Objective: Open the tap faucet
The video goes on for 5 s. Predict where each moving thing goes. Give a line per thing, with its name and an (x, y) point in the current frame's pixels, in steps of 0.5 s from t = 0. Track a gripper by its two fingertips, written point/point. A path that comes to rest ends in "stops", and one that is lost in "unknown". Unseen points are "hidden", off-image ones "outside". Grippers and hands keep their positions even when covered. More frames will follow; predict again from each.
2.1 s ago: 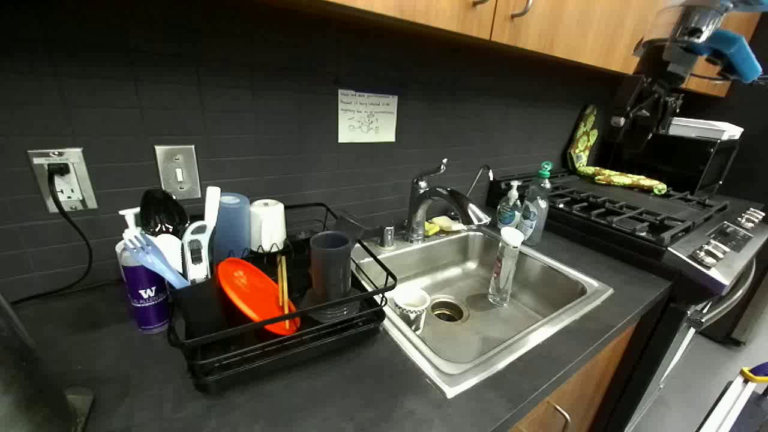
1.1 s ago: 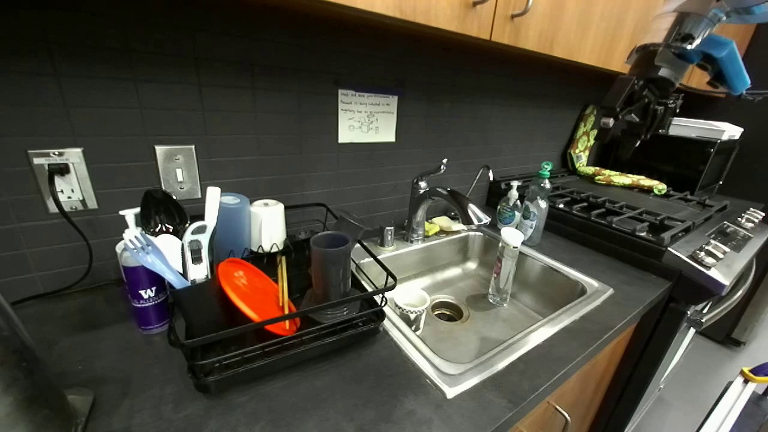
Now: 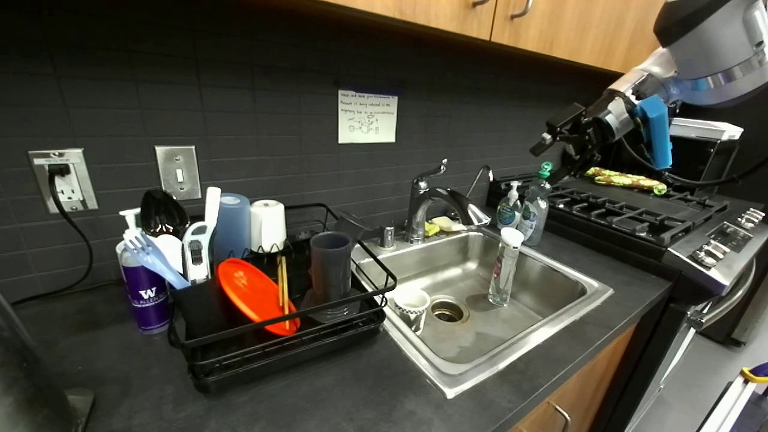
gripper: (547, 183)/(532, 157) (528, 185)/(521, 153) (511, 185)/(507, 152) (489, 172)/(487, 151) (476, 158)/(476, 157) (470, 162)/(470, 161) (458, 168)/(458, 167) (451, 172)/(450, 172) (446, 173)/(446, 172) stops

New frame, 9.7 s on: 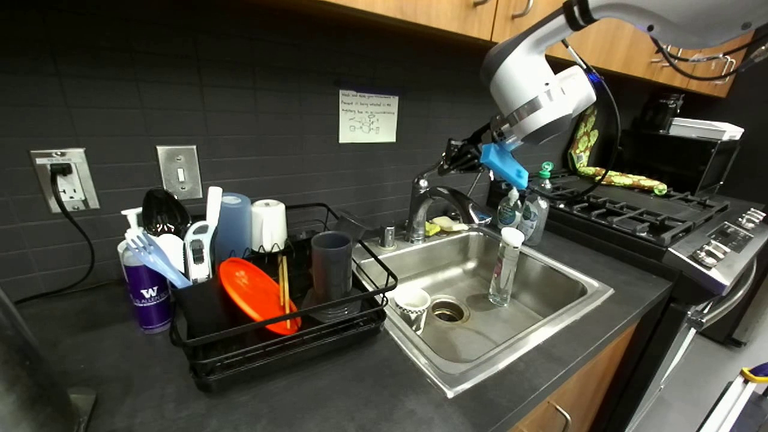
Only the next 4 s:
gripper: (439, 173)/(439, 173) (439, 173)/(439, 172) (440, 172)/(439, 172) (440, 171)/(440, 171) (441, 162)/(441, 162) (454, 119)/(454, 119) (453, 145)/(453, 145) (458, 165)/(458, 165) (476, 178)/(476, 178)

